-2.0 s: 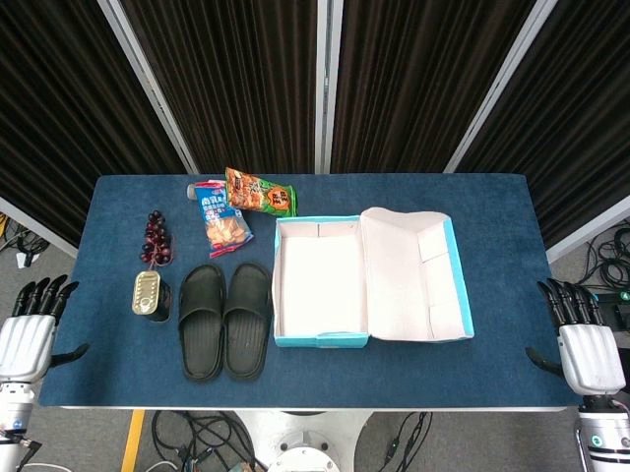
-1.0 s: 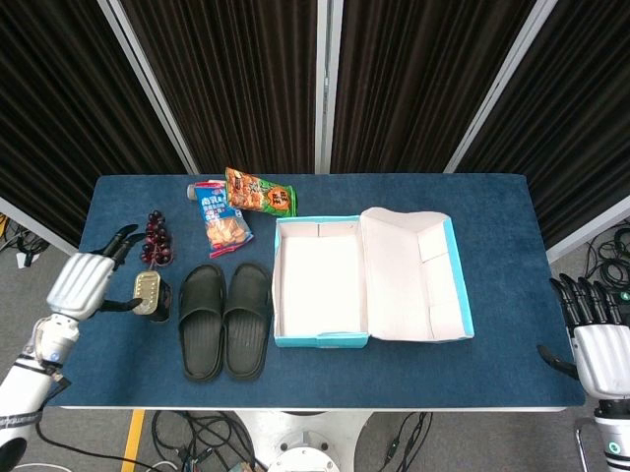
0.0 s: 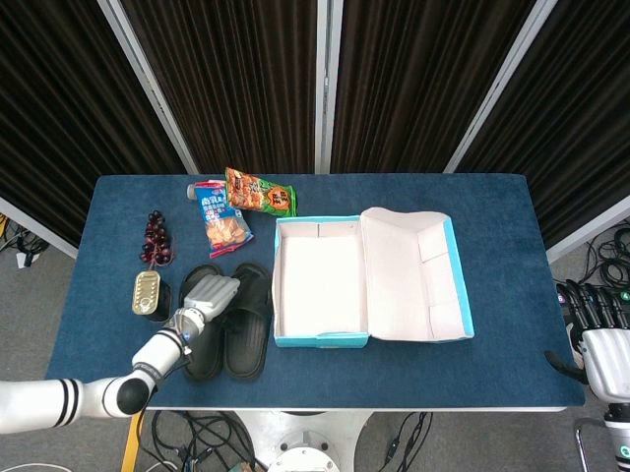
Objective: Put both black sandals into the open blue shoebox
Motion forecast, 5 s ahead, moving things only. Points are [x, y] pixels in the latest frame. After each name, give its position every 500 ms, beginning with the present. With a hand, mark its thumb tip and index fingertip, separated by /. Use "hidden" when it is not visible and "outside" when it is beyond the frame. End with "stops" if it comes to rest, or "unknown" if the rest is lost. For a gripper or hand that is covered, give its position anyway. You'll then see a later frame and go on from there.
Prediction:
black sandal: [247, 321] [247, 321] [246, 323] [237, 324] [225, 281] [287, 256] [328, 260] [339, 272] [340, 279] stops
left robot hand: [234, 320]/[257, 277] [244, 317]/[264, 280] [241, 314]/[258, 279] [230, 308]/[244, 274] [218, 277]/[220, 233] [271, 254]/[276, 207] [318, 256]/[322, 211] [329, 267]/[335, 224] [332, 274]/[336, 232] [333, 274]/[337, 224] [317, 274]/[322, 209]
right robot hand: [546, 352]/[557, 284] [548, 352]/[559, 285] [549, 352]/[562, 285] [549, 351]/[562, 283] [549, 347]/[562, 281] [550, 346]/[562, 278] [553, 348]/[565, 279] stops

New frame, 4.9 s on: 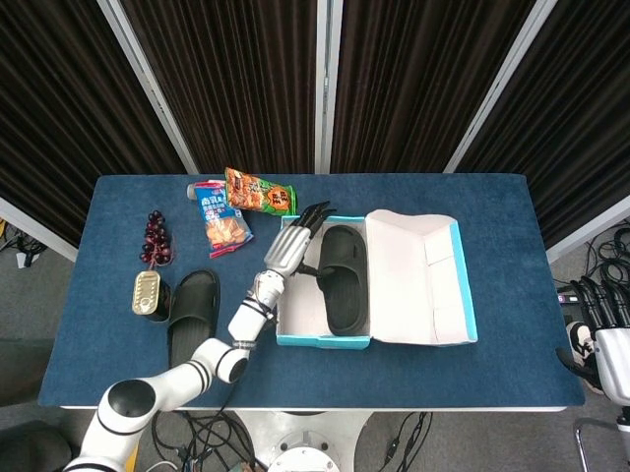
black sandal: [193, 327] [193, 327] [193, 327] [194, 330] [202, 309] [242, 259] [282, 252] [295, 265] [299, 278] [299, 286] [301, 287]
left robot hand: [332, 273]/[337, 209] [257, 276]/[262, 209] [194, 324]/[204, 280] [193, 322]/[206, 283] [196, 301]/[204, 261] [223, 254]/[227, 208] [264, 253]/[269, 204] [280, 269]/[286, 221] [285, 277]/[292, 233] [286, 285]/[293, 239] [290, 291]/[293, 232]
right robot hand: [557, 349]/[571, 281] [553, 344]/[565, 277] [543, 343]/[552, 275] [546, 345]/[556, 278] [550, 345]/[561, 279] [552, 348]/[565, 281] [555, 351]/[570, 283] stops

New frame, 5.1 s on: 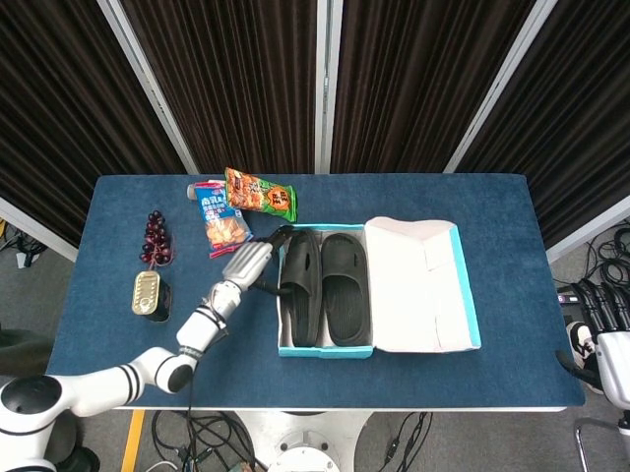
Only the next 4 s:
left robot hand: [291, 292]/[293, 230] [291, 297]/[308, 243] [294, 300]/[311, 253] [294, 299]/[309, 252] [310, 337]/[338, 295] [334, 354]/[362, 331] [330, 353]/[356, 329] [295, 311]/[318, 275] [135, 285]/[131, 247]
right robot hand: [556, 352]/[571, 284] [554, 351]/[569, 284] [557, 352]/[572, 285] [556, 353]/[573, 285] [554, 354]/[570, 286] [556, 354]/[572, 286] [559, 353]/[575, 286] [564, 357]/[583, 289] [547, 355]/[561, 287]

